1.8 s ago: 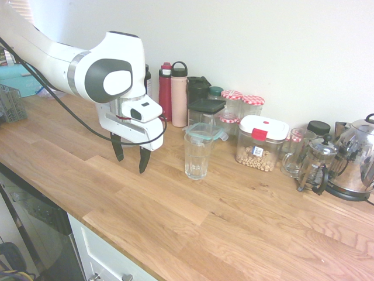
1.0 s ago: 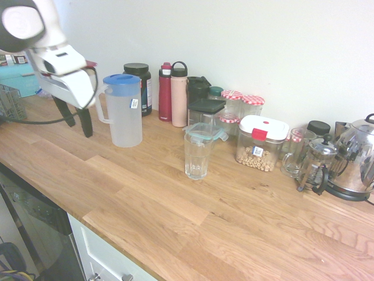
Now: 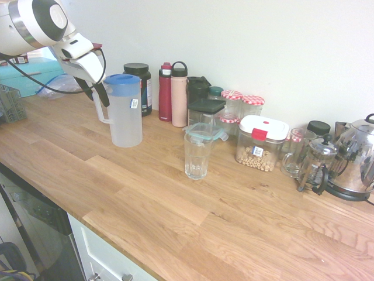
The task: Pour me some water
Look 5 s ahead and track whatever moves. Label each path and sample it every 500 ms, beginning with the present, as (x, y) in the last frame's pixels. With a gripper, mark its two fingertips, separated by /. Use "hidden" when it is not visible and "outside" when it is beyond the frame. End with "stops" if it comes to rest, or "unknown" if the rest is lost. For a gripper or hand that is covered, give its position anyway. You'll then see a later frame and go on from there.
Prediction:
translucent pitcher with blue lid: (122, 110) (122, 110) (121, 111) (118, 108) (103, 108) (93, 123) (127, 149) (183, 170) (208, 160) (216, 156) (216, 158)
gripper: (106, 102)/(92, 97) (109, 100)/(97, 96) (105, 100)/(99, 98) (101, 99)/(100, 98) (86, 90)/(85, 89) (65, 101)/(63, 101) (104, 133)/(101, 132) (185, 154)/(182, 154) (214, 130)/(210, 130) (220, 123)/(217, 124) (223, 117)/(221, 118)

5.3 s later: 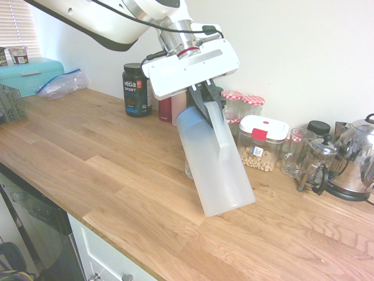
translucent pitcher with blue lid: (216, 159) (214, 160) (205, 146) (203, 142) (191, 147) (177, 153) (134, 138) (99, 119) (109, 115) (115, 117) (116, 116)
gripper: (216, 118)/(213, 119) (216, 119)/(214, 120) (213, 109)/(211, 110) (218, 117)/(215, 117) (209, 145)/(206, 144) (176, 147)/(173, 147) (109, 125)/(108, 125) (77, 101)/(76, 100) (96, 104)/(95, 104) (99, 110)/(98, 110) (99, 108)/(98, 108)

